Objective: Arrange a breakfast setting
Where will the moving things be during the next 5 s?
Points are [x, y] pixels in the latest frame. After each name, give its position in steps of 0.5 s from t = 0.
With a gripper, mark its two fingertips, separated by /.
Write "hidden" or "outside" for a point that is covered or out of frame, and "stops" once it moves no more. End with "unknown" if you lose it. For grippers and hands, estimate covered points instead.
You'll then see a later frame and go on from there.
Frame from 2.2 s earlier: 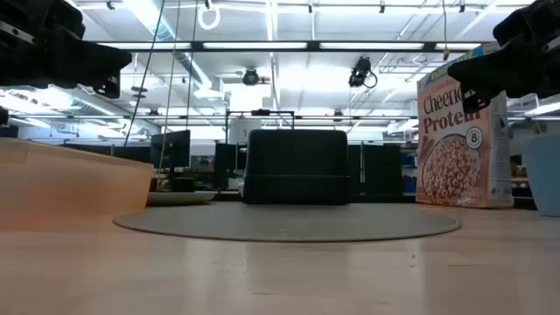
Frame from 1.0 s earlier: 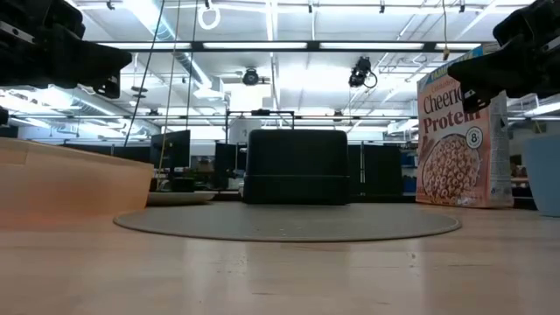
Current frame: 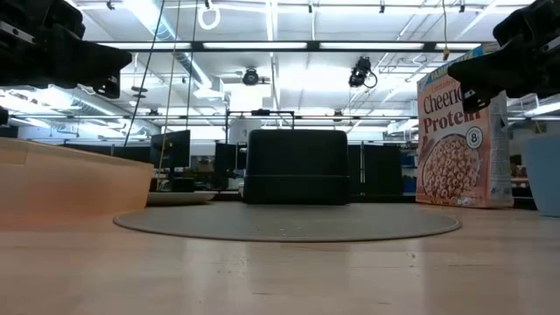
robot's right gripper: [449, 71]/[447, 73] [449, 71]/[447, 73] [449, 71]/[447, 73] [449, 71]/[447, 73] [449, 71]/[447, 73] [449, 71]/[447, 73] [449, 71]/[447, 73] [449, 71]/[447, 73] [443, 62]/[441, 63] [452, 14]/[449, 17] [402, 11]/[400, 13]

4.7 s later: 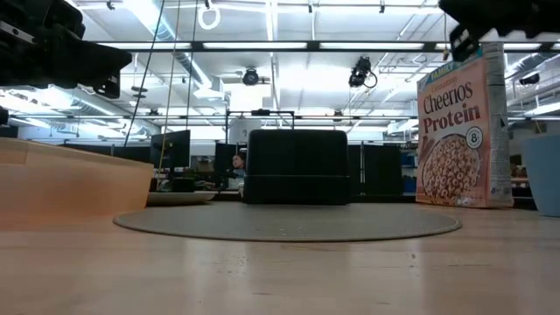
round gray plate: [159, 198] [159, 198] [159, 198] [159, 198] [159, 198] [159, 198] [159, 198] [159, 198] [158, 196] [148, 175] [168, 118]
robot's left gripper: [133, 59]/[129, 57] [133, 60]/[129, 57] [140, 49]/[137, 46] [151, 32]/[149, 30] [196, 80]/[196, 80] [196, 143]/[197, 143] [184, 185]/[194, 186] [183, 201]/[192, 204] [184, 199]/[185, 200] [182, 161]/[183, 162] [191, 92]/[192, 92]
robot's right gripper: [438, 1]/[435, 4] outside outside [281, 10]/[284, 16] [284, 9]/[290, 24] [305, 2]/[311, 21] outside/[311, 17] outside/[311, 17] [306, 1]/[310, 17] [308, 8]/[311, 22] [330, 22]/[330, 33]

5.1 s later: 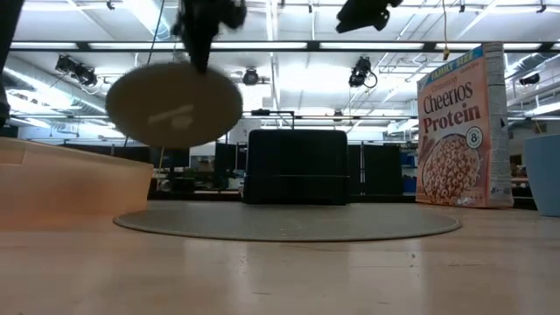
round gray plate: [174, 105] [190, 61] [229, 48] [220, 88] [183, 143] [169, 228] [166, 245] stops
robot's left gripper: [199, 68]/[200, 68] outside outside outside outside outside outside outside outside outside outside
robot's right gripper: [340, 19]/[339, 30] [370, 4]/[364, 14] outside outside [518, 38]/[493, 69] [403, 13]/[397, 36] outside [291, 2]/[296, 12] [291, 101]/[294, 106] [301, 127]/[304, 129] [304, 132]/[304, 134]

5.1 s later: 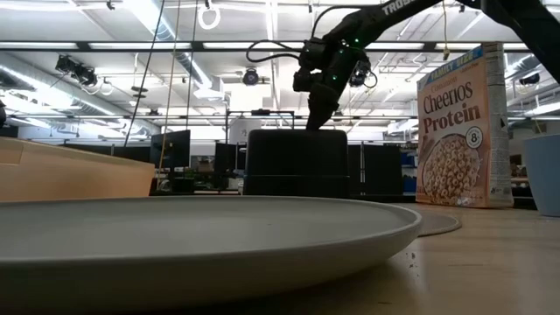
toasted bagel half: hidden hidden [308, 88] [286, 3] [259, 3] [169, 58] [159, 175] [152, 216] [155, 222] stops
robot's right gripper: [304, 133]/[305, 134] [305, 128]/[305, 128] [308, 67]/[309, 68] outside outside [198, 34]/[196, 28] [185, 142]/[180, 132] [264, 150]/[231, 126] outside outside outside/[371, 6]

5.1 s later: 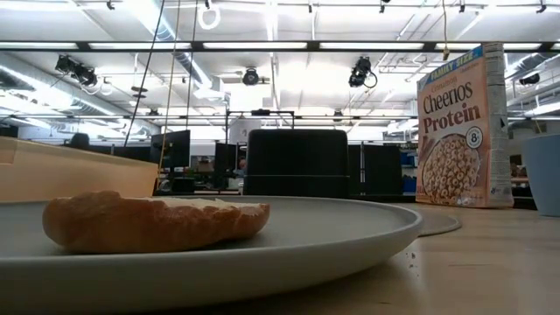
pale pink bowl: hidden hidden hidden hidden hidden hidden hidden [185, 56] [298, 133] [297, 175] [297, 181]
robot's left gripper: outside outside outside outside outside outside outside [246, 15]/[246, 13] [288, 131]/[287, 131] [279, 165]/[277, 165] [277, 162]/[274, 163]
robot's right gripper: outside/[386, 8] outside/[398, 5] outside/[405, 6] outside outside outside outside outside outside outside outside

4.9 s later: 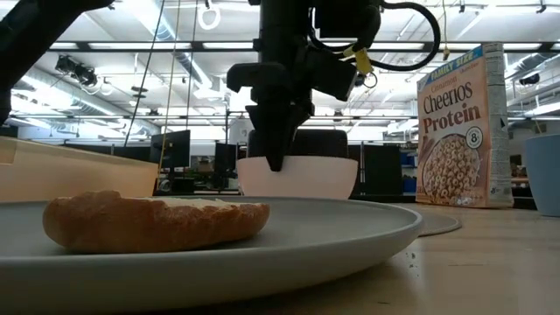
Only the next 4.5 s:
red-yellow peach: hidden hidden hidden hidden hidden hidden hidden hidden [98, 95] [163, 98]
robot's left gripper: [278, 166]/[275, 167] [240, 99]/[237, 91] [85, 34]/[26, 11] [45, 112]/outside [75, 176]/[37, 179] [93, 181]/[69, 184] [86, 189]/[63, 191] [81, 185]/[78, 186] [98, 116]/[95, 116] [210, 41]/[210, 40]

